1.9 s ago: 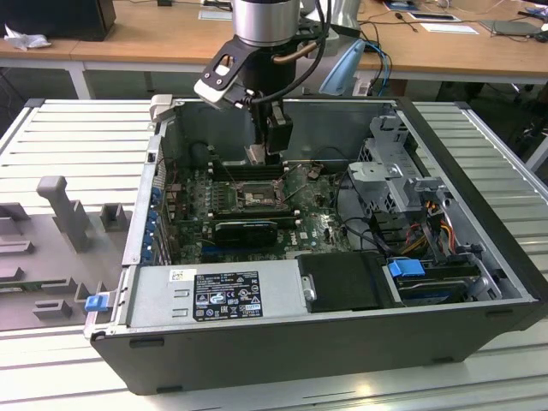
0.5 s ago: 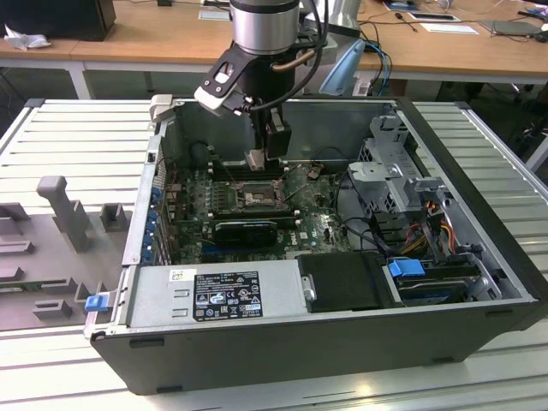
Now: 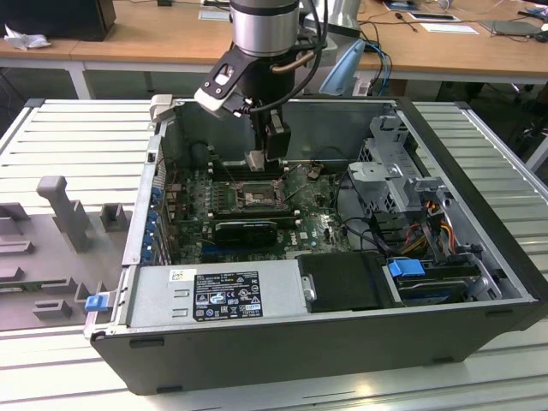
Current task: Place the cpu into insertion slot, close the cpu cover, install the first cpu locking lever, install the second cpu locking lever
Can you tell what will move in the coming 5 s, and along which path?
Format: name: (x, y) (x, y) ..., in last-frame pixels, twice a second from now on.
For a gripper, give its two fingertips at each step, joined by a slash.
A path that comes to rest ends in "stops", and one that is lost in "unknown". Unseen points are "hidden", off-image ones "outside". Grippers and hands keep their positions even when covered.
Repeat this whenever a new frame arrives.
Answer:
silver CPU chip: (261, 160) (261, 161) (261, 162) (261, 163) (261, 164) (261, 164) (261, 166) (260, 171) (260, 176) (260, 180) (260, 182)
gripper: (270, 171)/(263, 153) (270, 171)/(263, 154) (270, 172)/(263, 154) (270, 173)/(263, 155) (270, 174)/(263, 156) (270, 174)/(263, 157) (269, 176)/(263, 159) (267, 182)/(263, 164) (266, 187)/(262, 169) (265, 191)/(263, 173) (264, 191)/(262, 174)

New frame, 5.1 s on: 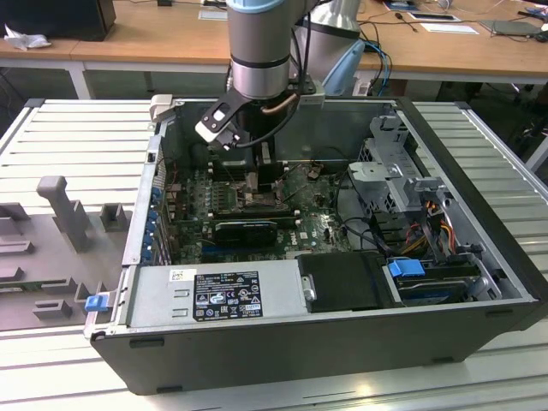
silver CPU chip: (259, 182) (259, 188) (259, 191) stops
gripper: (264, 192)/(261, 175) (263, 200)/(261, 183) (262, 202)/(260, 185) (262, 203)/(260, 186) (262, 203)/(260, 186) (261, 204)/(260, 188) (261, 205)/(260, 187) (262, 203)/(260, 184) (261, 197)/(260, 187) (261, 189)/(261, 189) (261, 186)/(261, 186)

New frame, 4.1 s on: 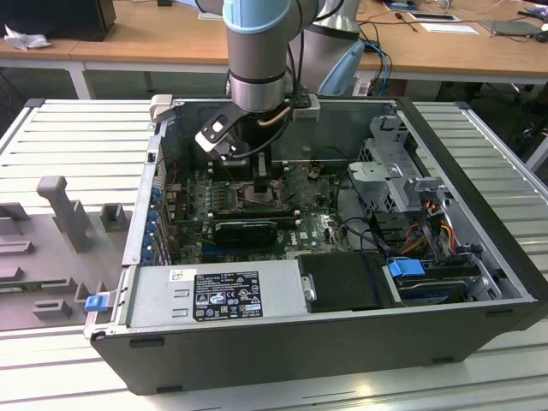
gripper: (261, 195)/(260, 188) (261, 188)/(261, 188) (261, 185)/(261, 185) (263, 185)/(263, 184) (265, 185)/(265, 185) (265, 184)/(265, 184) (265, 182)/(265, 181) (265, 180)/(265, 180) stops

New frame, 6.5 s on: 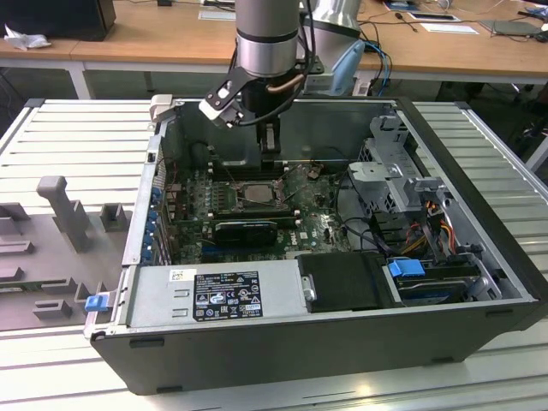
gripper: (267, 170)/(267, 170) (269, 168)/(269, 168) (274, 165)/(274, 165) (287, 165)/(287, 165) (295, 166)/(295, 166) (303, 170)/(303, 170) (314, 171)/(314, 171) (317, 175)/(317, 175) (310, 177)/(310, 176) (306, 177)/(306, 177) (304, 177)/(304, 177)

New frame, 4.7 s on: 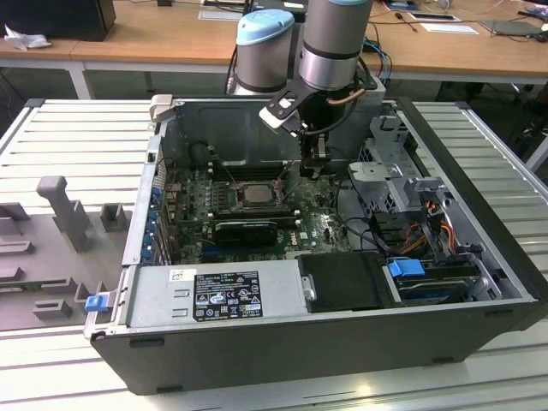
metal CPU socket cover: (288, 182) (286, 181) (284, 181) (282, 181) (282, 180) (281, 180) (280, 180) (279, 180) (278, 180) (277, 180) (265, 188)
gripper: (306, 177)/(306, 177) (303, 177)/(303, 177) (300, 177)/(300, 177) (297, 177)/(297, 177) (295, 177)/(295, 177) (294, 177)/(293, 177) (292, 177)/(292, 177) (291, 177)/(291, 177) (289, 177)/(289, 177) stops

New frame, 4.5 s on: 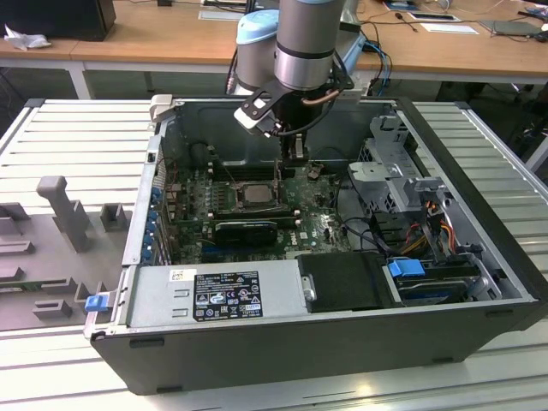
metal CPU socket cover: (277, 180) (265, 188) (259, 193) stops
gripper: (287, 177)/(287, 177) (286, 177)/(286, 177) (285, 177)/(285, 177) (284, 179)/(284, 179) (282, 182)/(282, 182) (275, 183)/(275, 183) (266, 184)/(266, 184) (263, 184)/(263, 184) stops

